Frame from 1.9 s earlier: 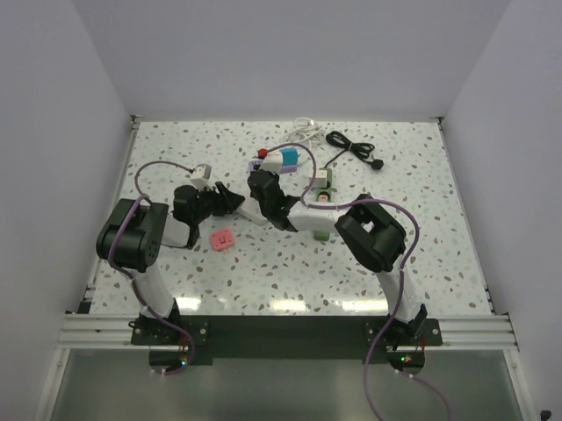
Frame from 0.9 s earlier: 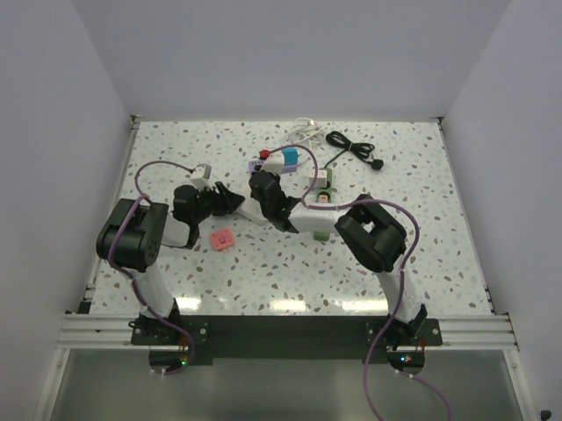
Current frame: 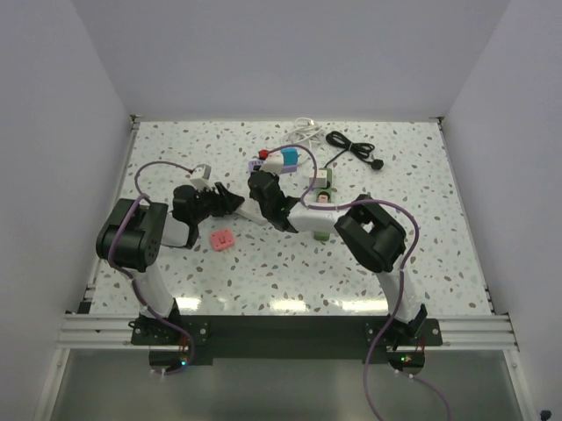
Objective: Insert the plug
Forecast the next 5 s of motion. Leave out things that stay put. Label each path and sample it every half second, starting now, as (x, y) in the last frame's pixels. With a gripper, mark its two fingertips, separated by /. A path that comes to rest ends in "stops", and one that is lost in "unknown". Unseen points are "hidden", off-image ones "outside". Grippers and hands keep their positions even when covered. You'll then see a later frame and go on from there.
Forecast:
robot's left gripper: (232, 199)/(243, 198) (233, 199)/(243, 199) (233, 198)/(244, 199) (235, 196)/(246, 198) (234, 196)/(246, 198) (214, 186)/(233, 187) (180, 203)/(206, 196) (177, 212)/(202, 204) (175, 212)/(201, 204) (175, 212)/(201, 204) (195, 214)/(220, 211)
robot's right gripper: (253, 183)/(257, 183) (252, 185)/(256, 185) (249, 187)/(253, 186) (246, 189)/(252, 188) (246, 210)/(264, 205) (253, 223)/(270, 213) (223, 255)/(239, 243) (212, 248)/(231, 236) (214, 246)/(234, 234) (219, 244)/(235, 234) (240, 237)/(257, 226)

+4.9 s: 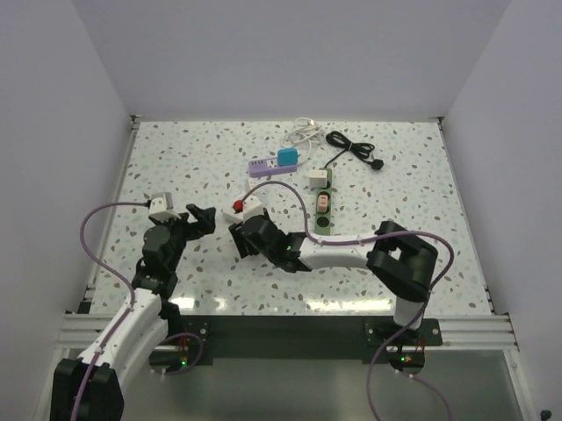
pink plug adapter: hidden (249, 224) (251, 223) (252, 223) (254, 225) (271, 241) (277, 270) (278, 274) hidden hidden (270, 249)
robot's left gripper: (187, 213)/(213, 208) (222, 220)/(239, 224) (232, 224)/(244, 229) (239, 225)/(247, 230) (246, 228)/(249, 229) (258, 228)/(259, 230) (264, 228)/(264, 228) (238, 209)/(256, 219) (236, 210)/(255, 219) (236, 210)/(255, 219) (245, 217)/(260, 227)
robot's right gripper: (238, 240)/(255, 230) (244, 233)/(261, 222) (247, 233)/(264, 222) (245, 237)/(261, 225) (247, 238)/(263, 225) (253, 237)/(276, 216) (280, 212)/(306, 192) (267, 269)/(293, 253) (268, 281)/(295, 266) (269, 280)/(287, 270) (267, 257)/(282, 239)

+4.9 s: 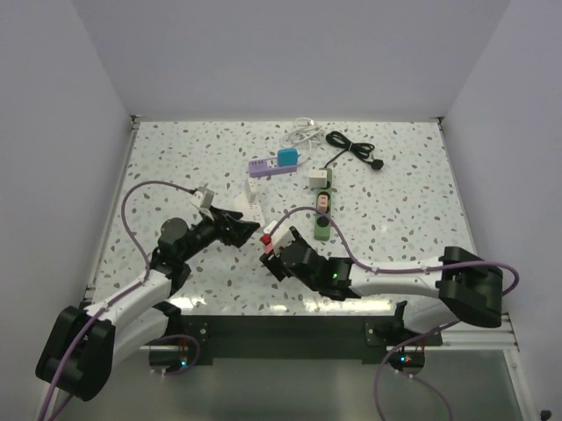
pink plug adapter: (270, 250) (269, 242) (268, 239) (269, 238) (269, 235) (264, 213) (262, 214) (263, 215) (265, 217) (274, 215) (278, 223)
robot's left gripper: (242, 214)/(258, 223) (252, 226)/(263, 236) (259, 231)/(266, 240) (267, 242)/(269, 246) (270, 243)/(271, 245) (265, 213)/(265, 216) (262, 214)/(262, 217) (264, 217)/(264, 220) (266, 217)/(266, 221) (267, 208)/(268, 229) (270, 202)/(270, 228)
robot's right gripper: (270, 259)/(285, 243) (264, 256)/(274, 234) (263, 260)/(271, 237) (265, 257)/(273, 234) (266, 256)/(276, 230) (278, 225)/(302, 197) (269, 214)/(282, 195) (267, 216)/(273, 202) (265, 216)/(266, 214) (276, 216)/(277, 212) (278, 224)/(280, 220)

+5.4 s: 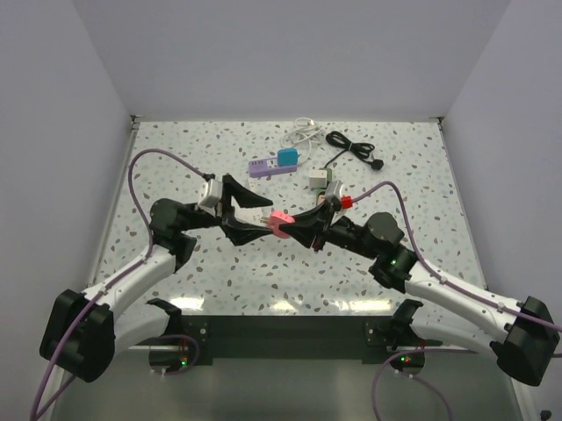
pink plug adapter: (281, 224) (280, 226) (279, 228) (278, 225) (273, 206) (268, 193) (266, 207) (271, 215) (283, 216) (296, 216) (297, 231)
white triangular power strip: (246, 210) (246, 210) (246, 210) (246, 210) (246, 210) (246, 210) (247, 210) (254, 211) (267, 215) (278, 221) (278, 221)
robot's left gripper: (272, 203)/(273, 229) (276, 210)/(275, 230) (280, 224)/(278, 236) (280, 227)/(279, 232) (273, 201)/(278, 229) (224, 192)/(246, 199) (224, 203)/(242, 205) (236, 206)/(246, 208) (255, 211)/(262, 213) (261, 214)/(266, 217) (261, 214)/(266, 217)
robot's right gripper: (280, 224)/(282, 220) (279, 227)/(281, 223) (278, 228)/(280, 223) (278, 229)/(280, 225) (289, 198)/(292, 194) (266, 196)/(270, 193) (260, 200)/(264, 198) (268, 213)/(272, 211) (286, 213)/(290, 211) (293, 212)/(297, 210) (295, 227)/(298, 225)

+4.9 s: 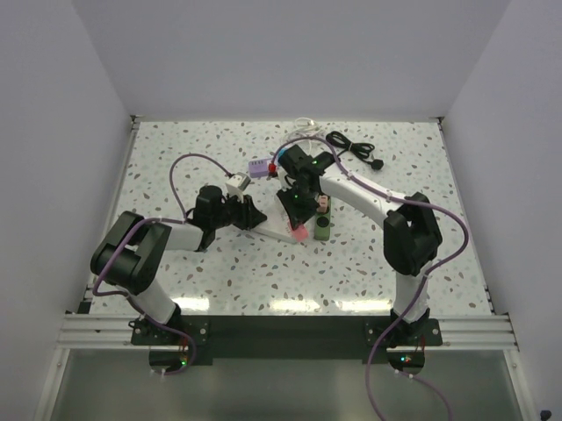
pink plug adapter: (298, 231) (296, 230) (296, 229) (296, 228) (296, 228) (296, 229) (297, 220) (296, 218) (290, 229) (287, 235) (287, 243)
robot's left gripper: (261, 214)/(266, 217) (262, 214)/(266, 216) (262, 214)/(266, 216) (262, 214)/(266, 216) (263, 214)/(266, 216) (263, 214)/(265, 216) (257, 212)/(268, 219) (267, 215)/(275, 231) (279, 225)/(282, 244) (284, 231)/(285, 242) (285, 241)/(284, 248)
robot's right gripper: (295, 226)/(299, 224) (293, 226)/(297, 224) (294, 225)/(297, 223) (294, 223)/(297, 222) (293, 224)/(297, 222) (293, 224)/(296, 222) (293, 214)/(297, 212) (293, 215)/(297, 213) (286, 226)/(289, 223) (284, 235)/(287, 231) (284, 240)/(286, 236)

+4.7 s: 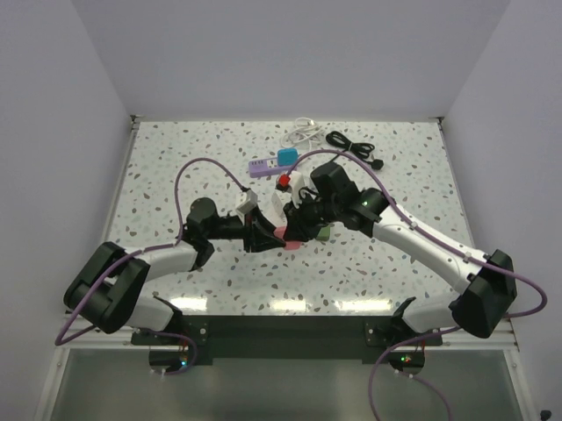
pink plug adapter: (287, 238) (287, 246) (286, 254) (290, 258) (294, 255) (296, 249) (295, 246) (294, 247) (292, 249) (292, 252) (288, 253)
robot's left gripper: (285, 236)/(286, 243) (285, 247)/(284, 254) (284, 256)/(284, 262) (287, 259)/(286, 263) (292, 258)/(291, 262) (294, 251)/(294, 255) (294, 249)/(294, 253) (294, 250)/(292, 257) (293, 256)/(290, 264) (292, 259)/(291, 263) (288, 262)/(287, 266)
robot's right gripper: (285, 236)/(287, 233) (284, 244)/(286, 240) (283, 250)/(285, 247) (276, 248)/(280, 242) (281, 232)/(291, 217) (292, 241)/(303, 224) (294, 249)/(299, 238) (294, 249)/(296, 246) (293, 251)/(294, 248) (292, 254)/(294, 250) (289, 255)/(290, 252)

